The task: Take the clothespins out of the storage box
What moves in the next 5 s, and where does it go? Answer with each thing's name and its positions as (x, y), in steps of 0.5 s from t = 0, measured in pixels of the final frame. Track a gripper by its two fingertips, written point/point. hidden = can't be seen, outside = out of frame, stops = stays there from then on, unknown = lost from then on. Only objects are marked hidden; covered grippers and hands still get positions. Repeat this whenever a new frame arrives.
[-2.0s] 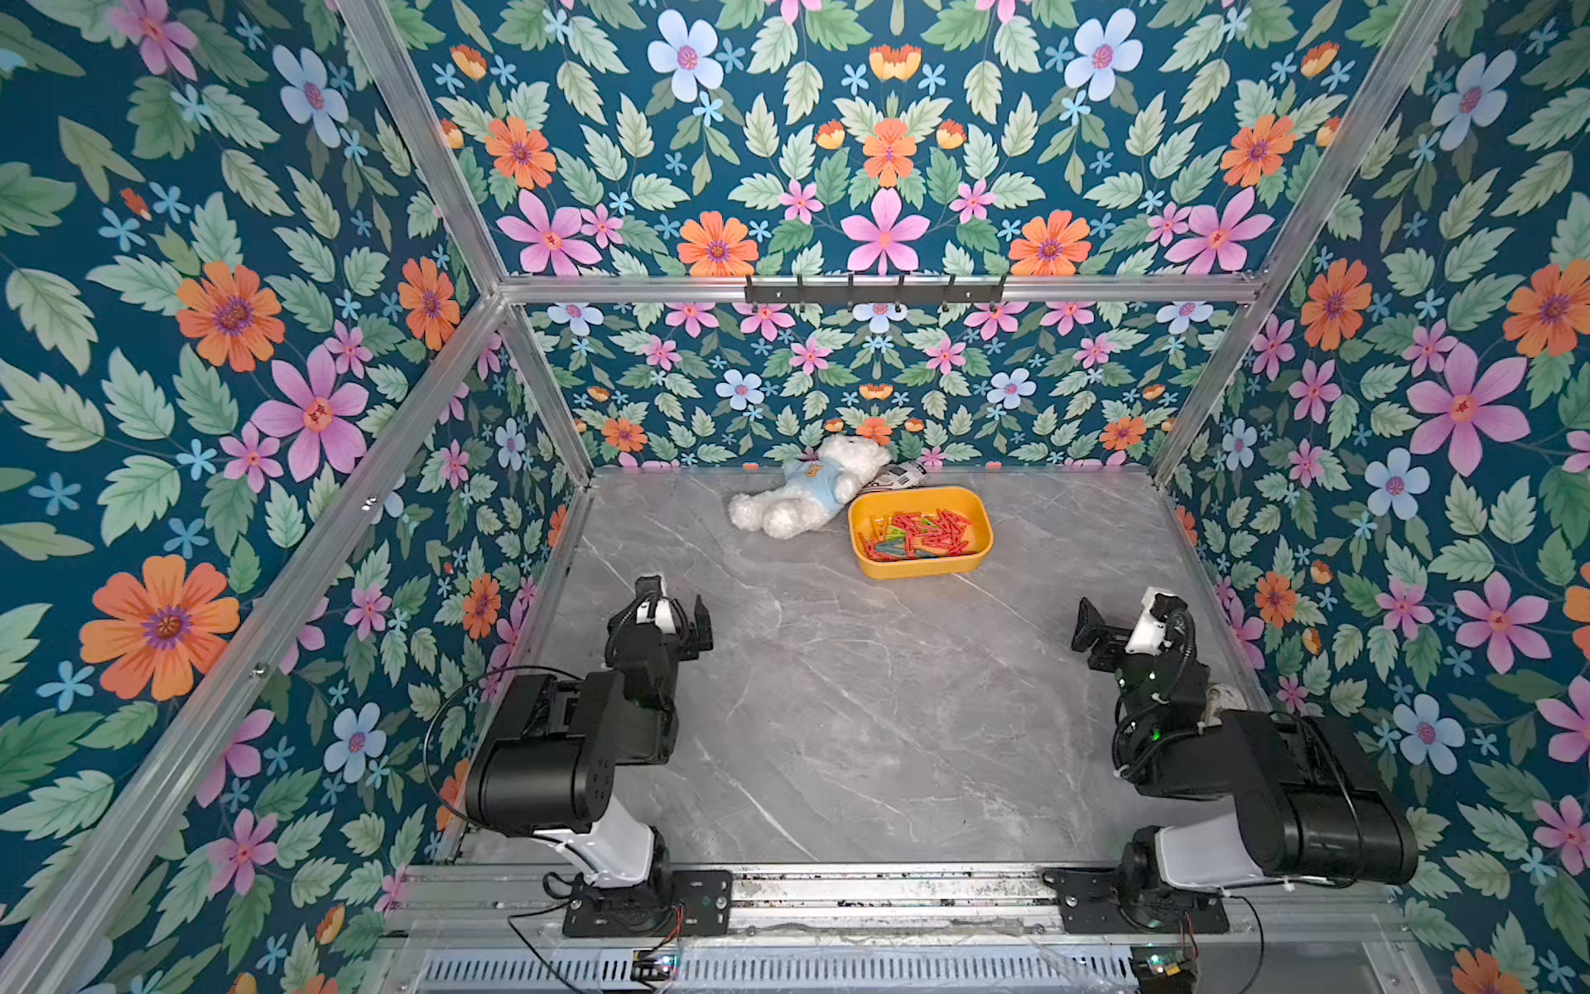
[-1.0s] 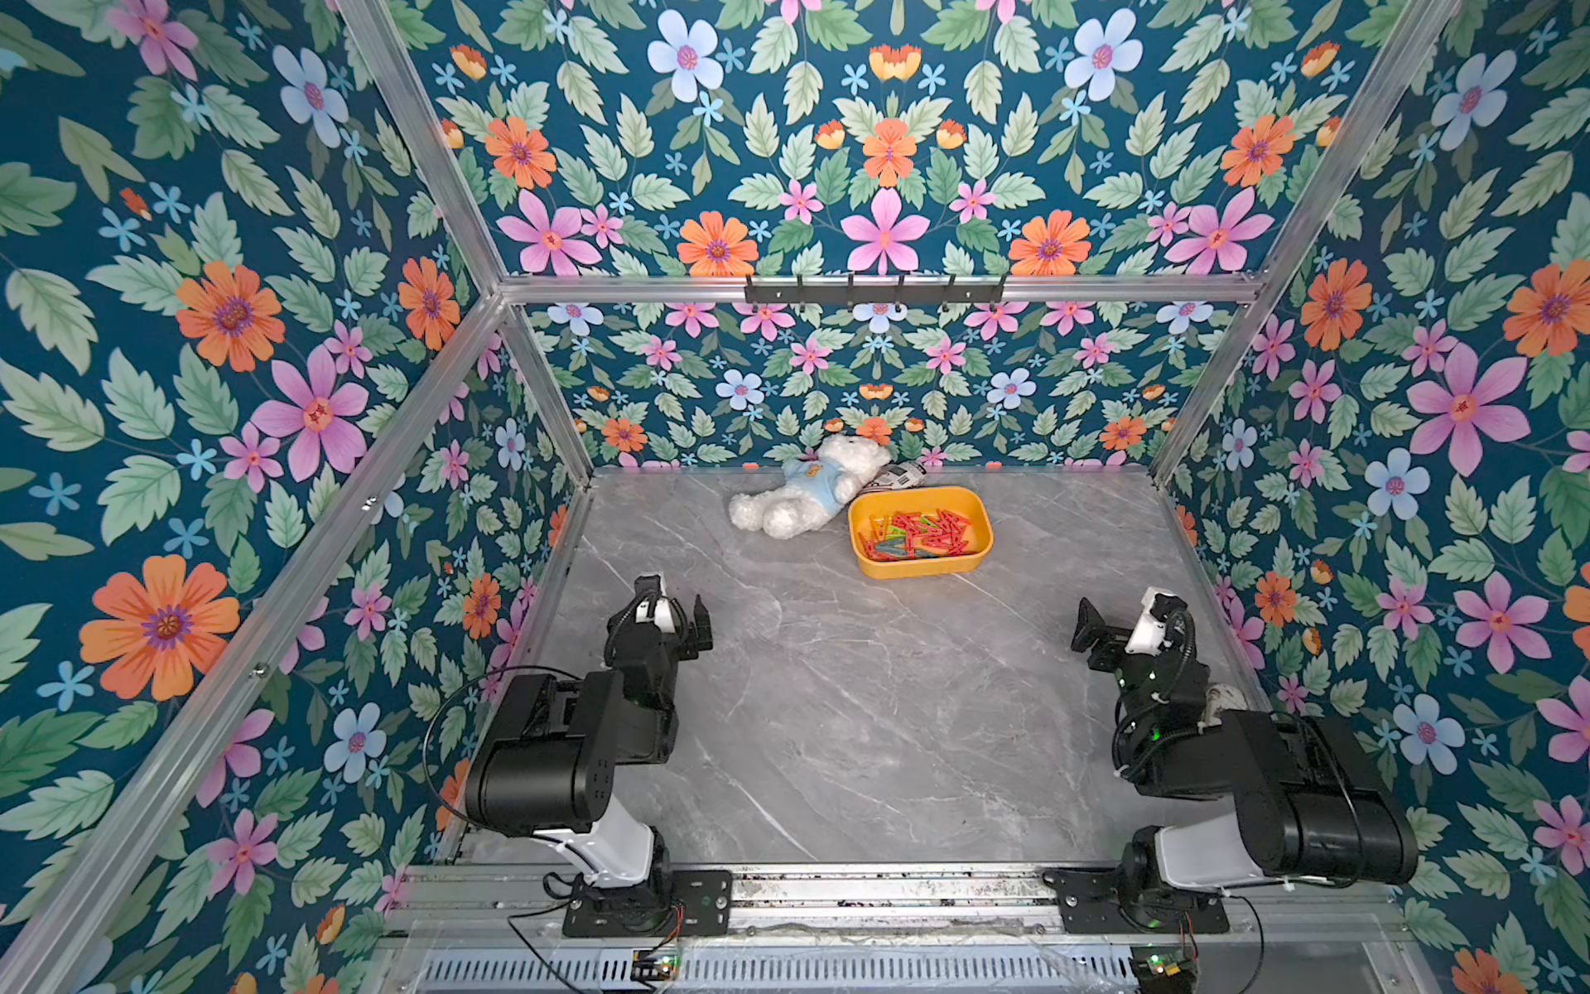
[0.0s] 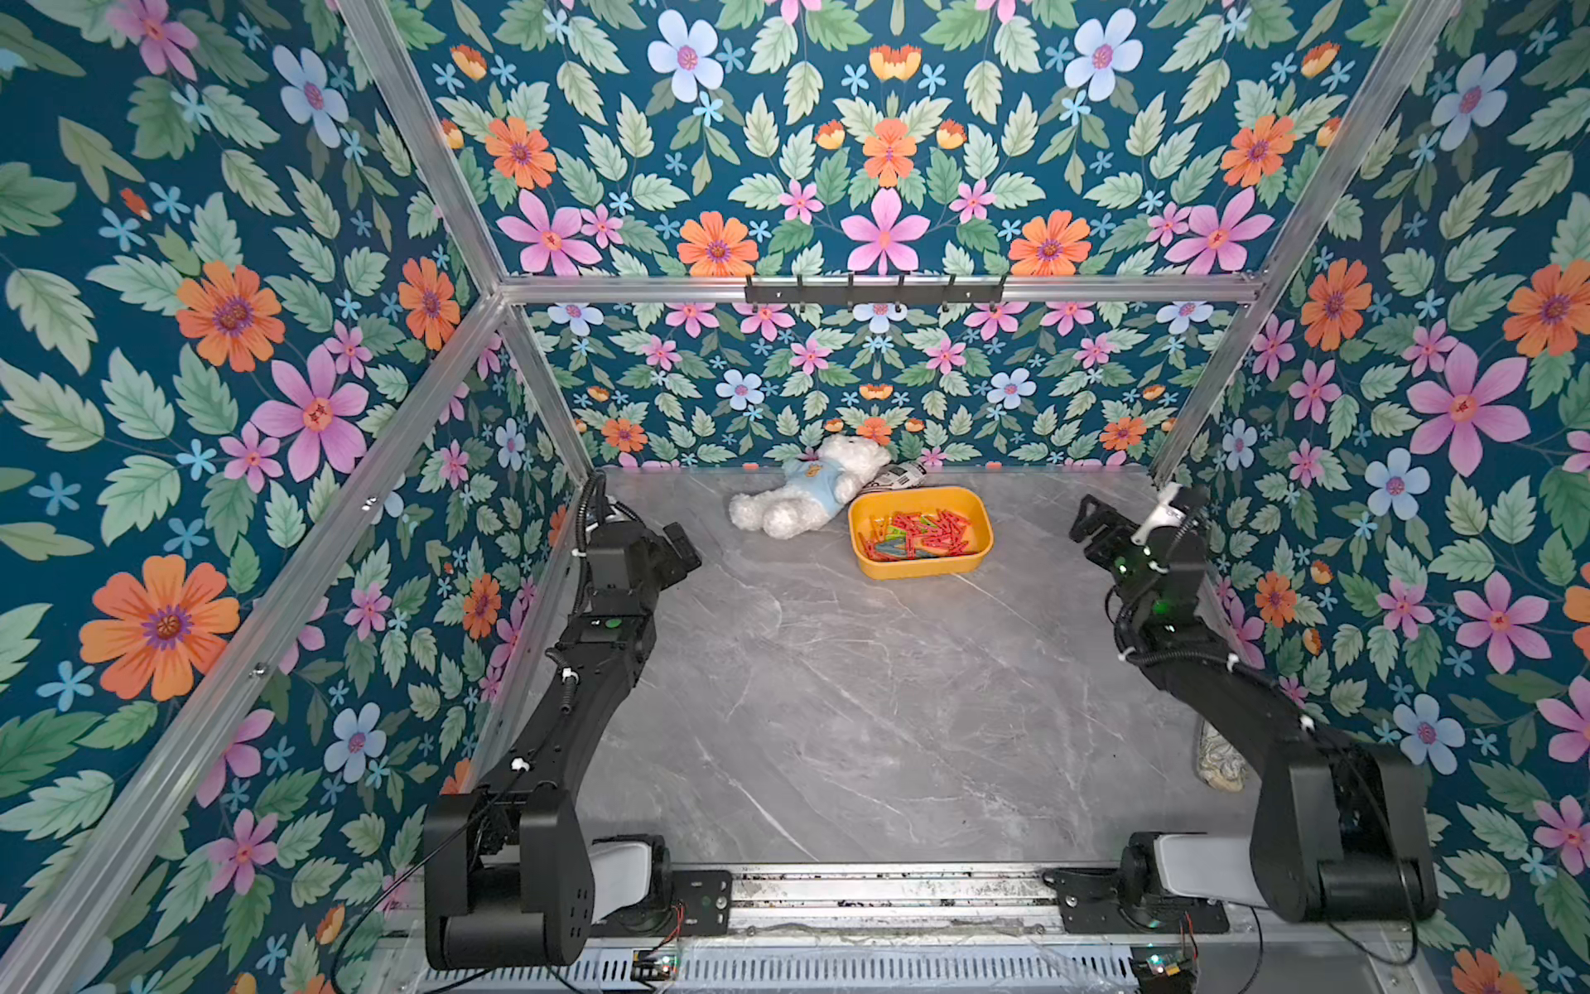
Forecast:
yellow storage box: (919, 532) (919, 532) (915, 532) (914, 532) (909, 544) (904, 560) (900, 617) (895, 638) stops
orange clothespin: (885, 527) (885, 527) (878, 529) (877, 529) (871, 539) (864, 553) (858, 610) (853, 633) stops
red clothespin: (914, 534) (914, 534) (910, 534) (909, 534) (903, 547) (897, 566) (893, 626) (887, 649) stops
red clothespin: (879, 539) (879, 539) (873, 539) (872, 539) (865, 549) (857, 563) (849, 622) (843, 645) stops
red clothespin: (917, 524) (917, 524) (912, 524) (912, 524) (906, 536) (899, 553) (895, 610) (890, 631) stops
robot's left gripper: (624, 558)/(679, 528) (660, 572)/(719, 549) (664, 575)/(724, 553) (664, 576)/(724, 554) (664, 578)/(724, 555) (672, 580)/(732, 559) (683, 581)/(742, 562) (686, 582)/(744, 563) (705, 579)/(764, 563) (784, 591)/(822, 585) (832, 609)/(851, 607)
robot's right gripper: (1086, 497)/(1132, 526) (995, 485)/(1033, 503) (978, 497)/(999, 506) (975, 488)/(998, 496) (969, 513)/(976, 515) (965, 547)/(967, 548) (969, 609)/(971, 609) (958, 630)/(960, 631) (938, 601)/(971, 607) (945, 589)/(996, 598) (961, 598)/(1010, 606)

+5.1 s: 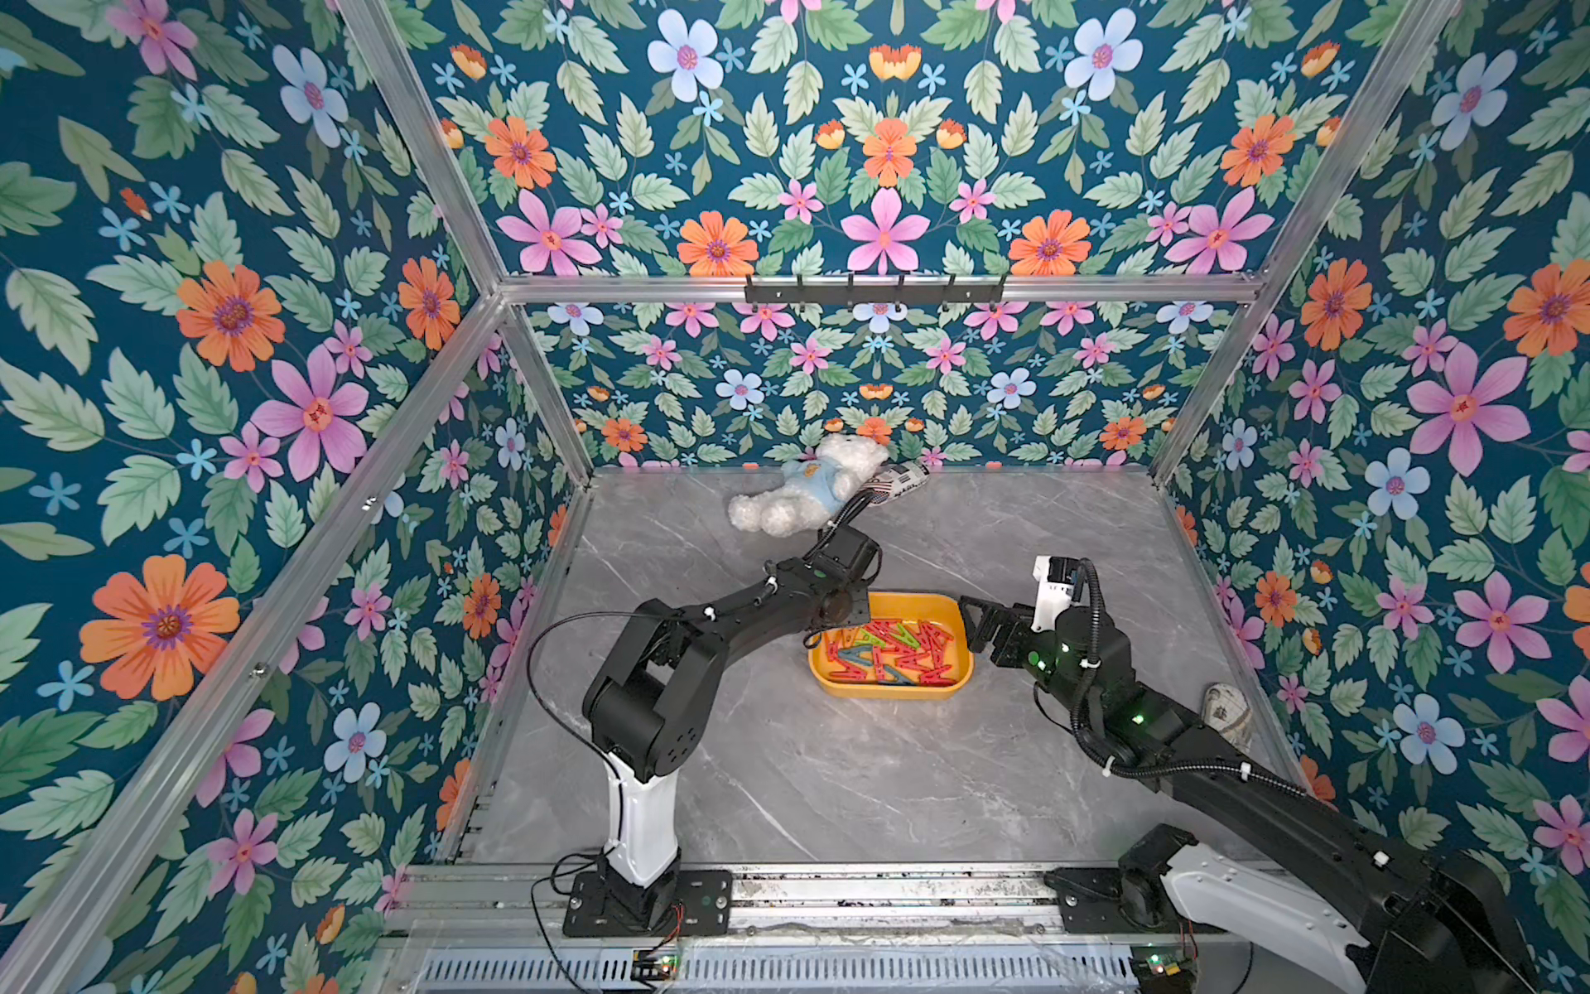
orange clothespin: (847, 636) (847, 636) (842, 635) (840, 624) hidden hidden hidden (835, 738) stops
robot's left gripper: (834, 609)/(851, 608) (835, 616)/(848, 614) (836, 615)/(839, 614) (834, 598)/(837, 598) (823, 645)/(827, 644) (796, 698)/(799, 696) (817, 727)/(821, 725) (820, 726)/(838, 719) (804, 682)/(847, 666) (744, 641)/(803, 618) (733, 632)/(793, 610)
robot's right gripper: (963, 599)/(1011, 607) (963, 600)/(1012, 609) (960, 601)/(1008, 609) (946, 605)/(993, 611) (918, 614)/(962, 616) (892, 626)/(936, 624) (893, 631)/(939, 630) (898, 632)/(944, 631) (888, 617)/(933, 619) (874, 620)/(898, 621) (860, 639)/(875, 640)

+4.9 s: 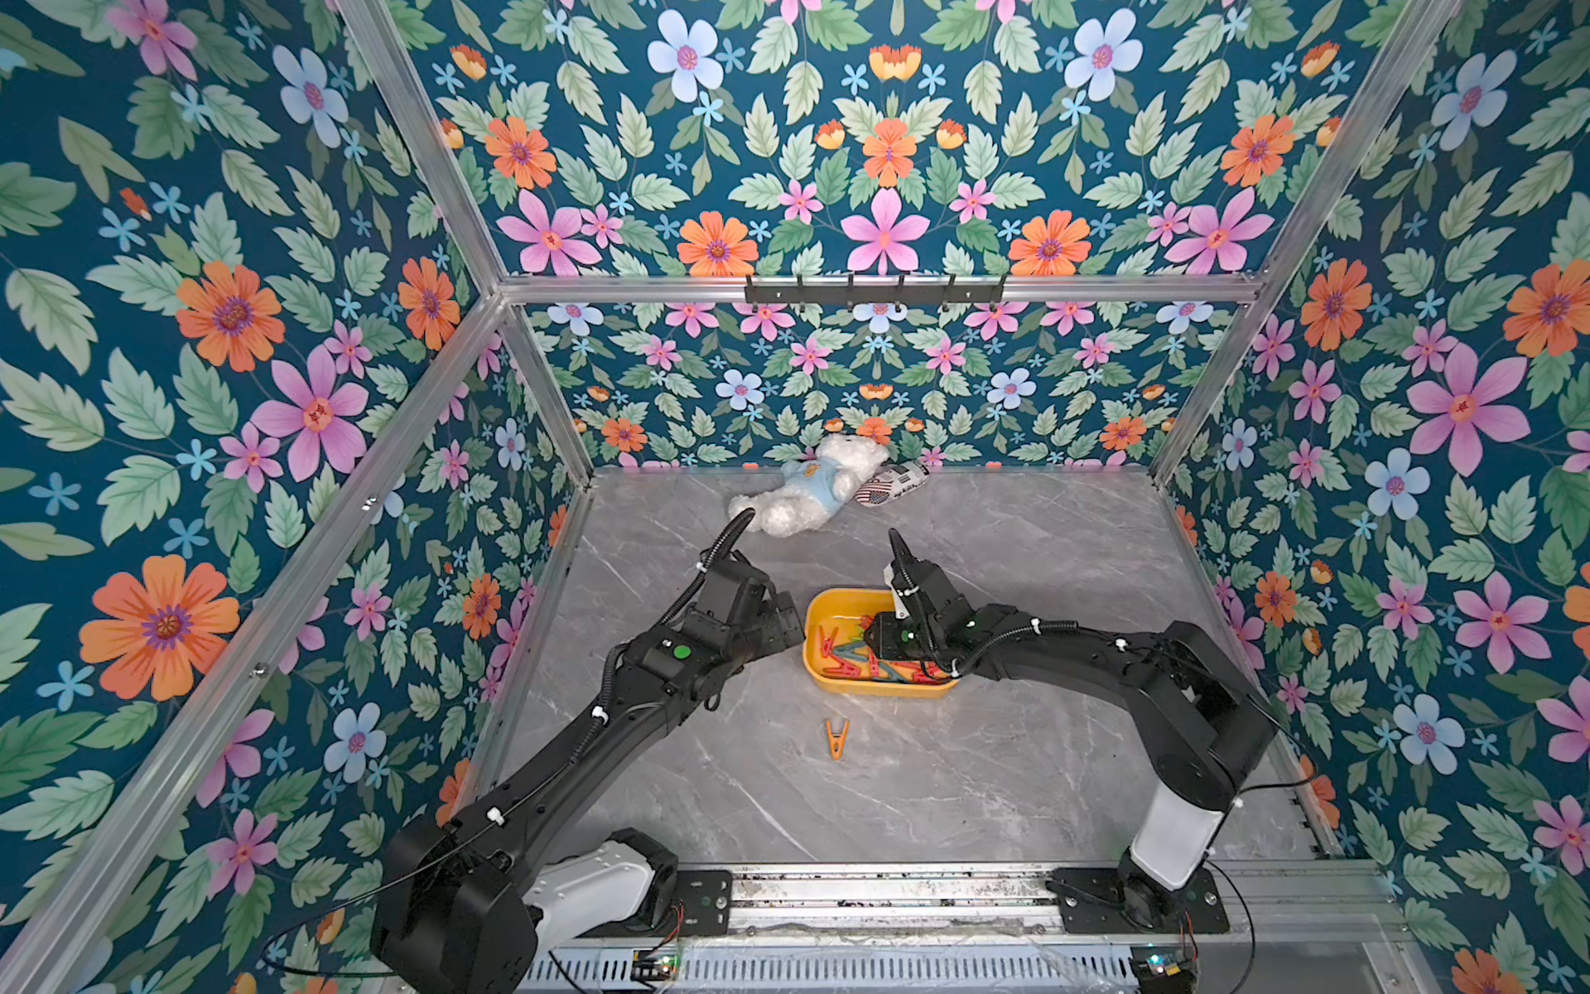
red clothespin: (877, 656) hidden hidden hidden hidden hidden hidden (864, 741) stops
robot's left gripper: (734, 633)/(794, 612) (732, 628)/(791, 607) (731, 629)/(791, 607) (731, 633)/(790, 611) (732, 628)/(791, 608) (733, 625)/(792, 609) (729, 630)/(789, 614) (728, 634)/(787, 617) (729, 636)/(788, 619) (741, 632)/(796, 616) (781, 615)/(816, 608)
robot's right gripper: (862, 637)/(878, 637) (859, 648)/(873, 647) (861, 643)/(861, 643) (859, 630)/(860, 630) (857, 631)/(858, 631) (857, 697)/(857, 698) (858, 726)/(858, 726) (855, 729)/(859, 729) (846, 709)/(863, 710) (848, 667)/(899, 669) (884, 642)/(939, 648)

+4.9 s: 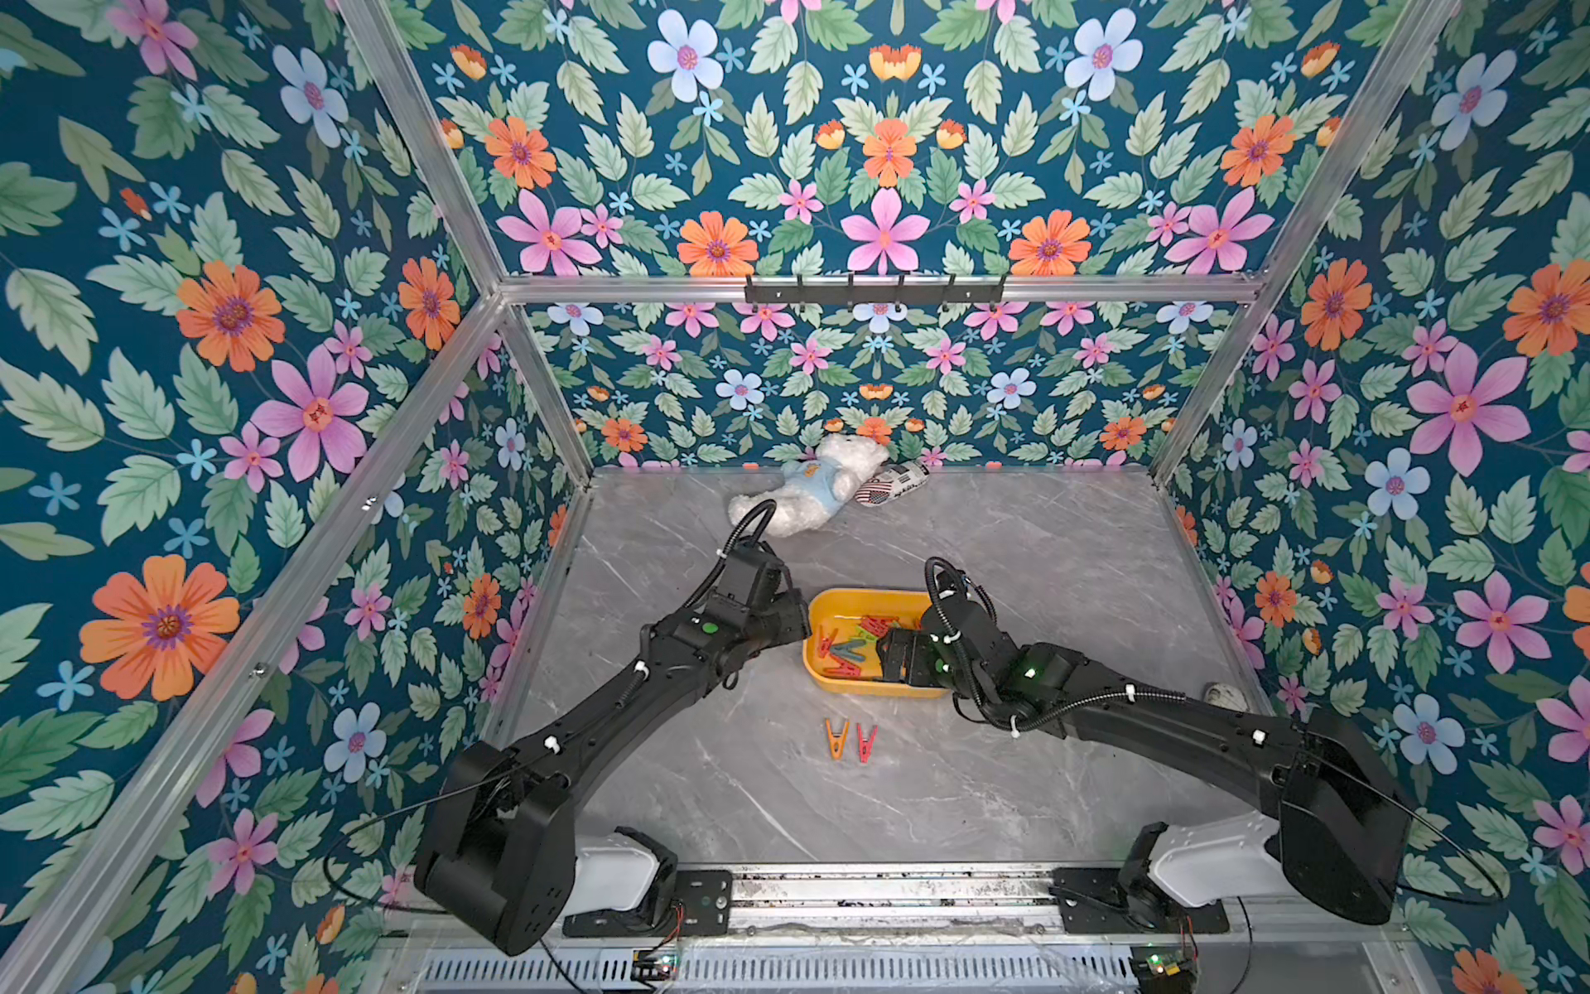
robot's left gripper: (767, 619)/(807, 609) (821, 615)/(841, 615) (828, 627)/(843, 628) stops
robot's right gripper: (878, 645)/(934, 651) (898, 629)/(951, 637) (900, 625)/(953, 632) (901, 628)/(953, 636) (901, 628)/(953, 636) (900, 635)/(951, 644) (918, 626)/(969, 639) (938, 624)/(976, 636) (941, 611)/(978, 621) stops

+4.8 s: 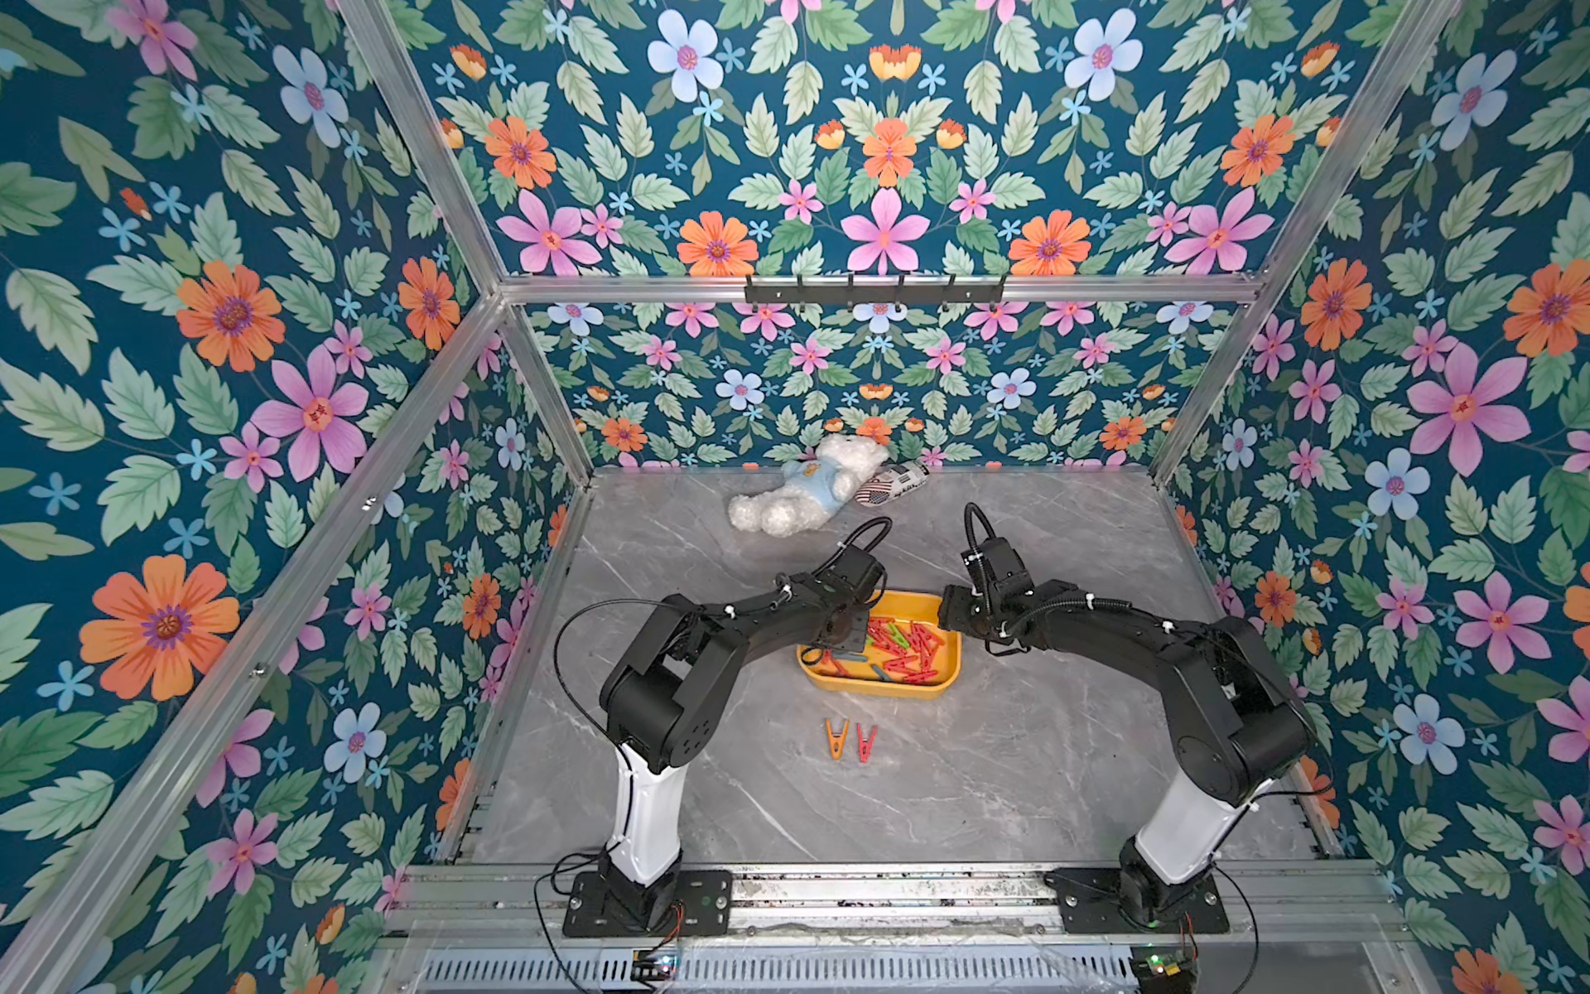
red clothespin: hidden (837, 641) (851, 659) (874, 688) hidden hidden (899, 748) stops
robot's left gripper: (834, 633)/(838, 633) (837, 620)/(839, 620) (850, 621)/(852, 621) (882, 668)/(884, 668) (902, 715)/(904, 715) (902, 725)/(904, 725) (899, 718)/(916, 719) (858, 670)/(896, 668) (782, 644)/(843, 630) (743, 631)/(803, 611) (738, 636)/(797, 615)
robot's right gripper: (939, 611)/(975, 621) (940, 606)/(978, 616) (939, 592)/(987, 607) (960, 626)/(1007, 642) (982, 662)/(1029, 679) (986, 673)/(1033, 691) (982, 667)/(1030, 687) (965, 633)/(1014, 653) (917, 616)/(957, 625) (881, 625)/(905, 624) (876, 635)/(896, 631)

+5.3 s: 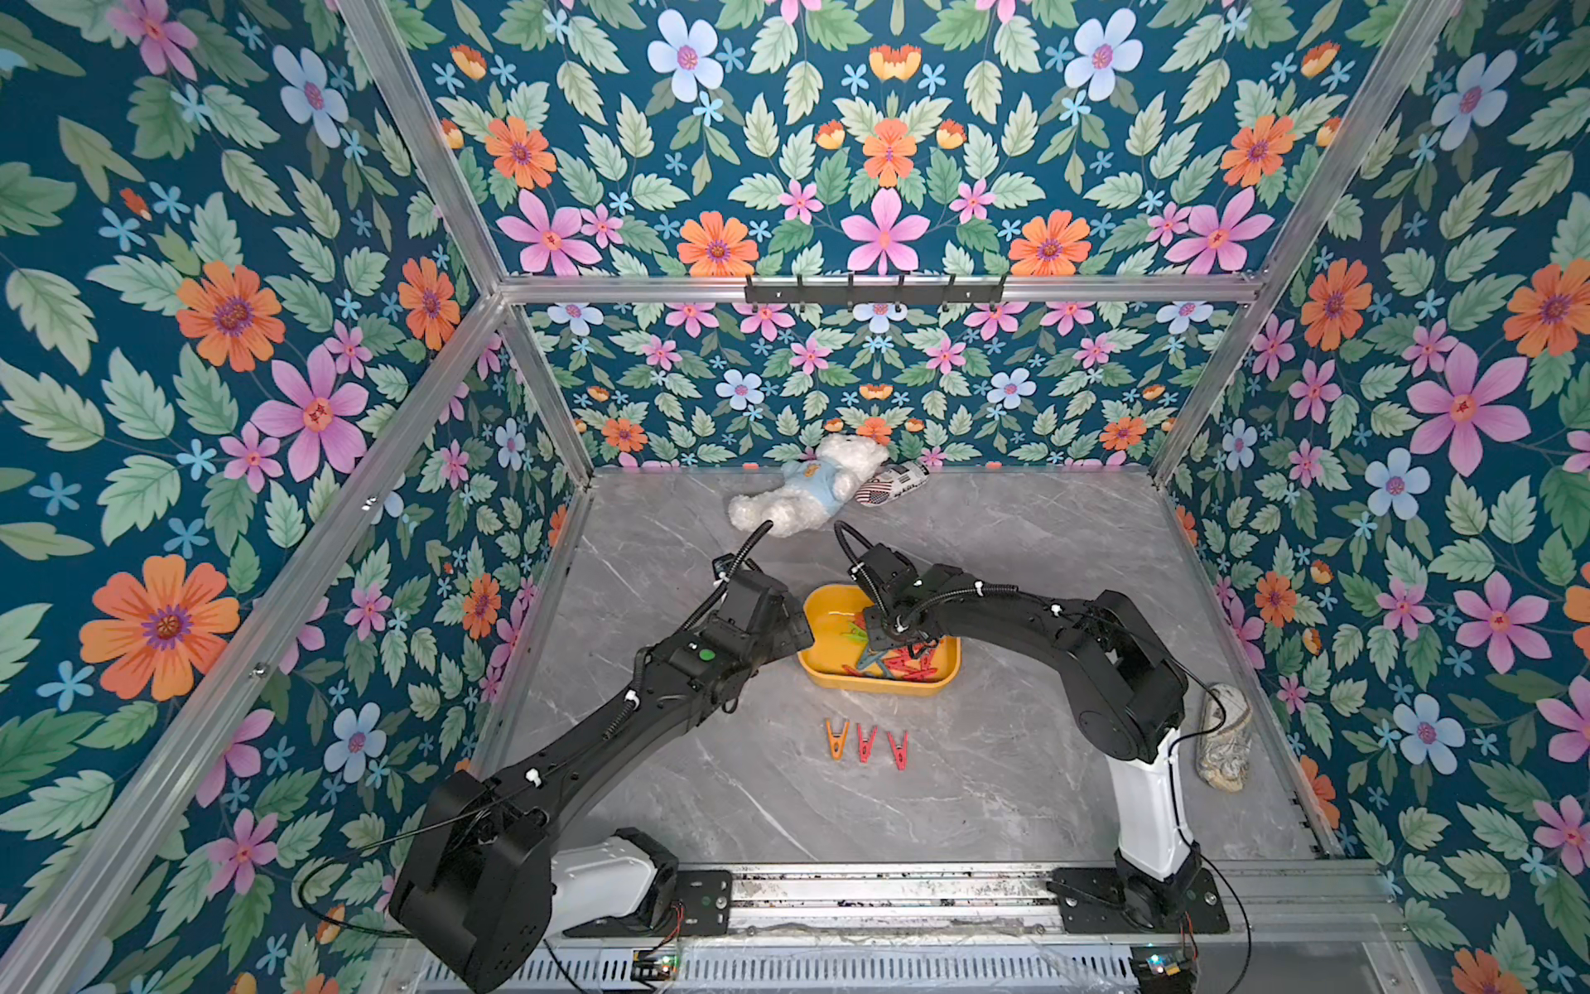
robot's left gripper: (741, 636)/(799, 615) (742, 634)/(800, 613) (758, 620)/(816, 604) (772, 611)/(830, 600) (771, 612)/(828, 601) (770, 613)/(827, 601) (770, 612)/(828, 601) (787, 604)/(832, 595) (815, 620)/(842, 610) (838, 618)/(852, 611) (851, 616)/(863, 609)
robot's right gripper: (880, 633)/(894, 629) (892, 624)/(894, 624) (903, 616)/(904, 616) (922, 665)/(924, 665) (938, 721)/(940, 722) (930, 727)/(932, 728) (923, 723)/(934, 725) (915, 677)/(944, 684) (921, 629)/(977, 643) (931, 616)/(986, 629) (938, 616)/(994, 628)

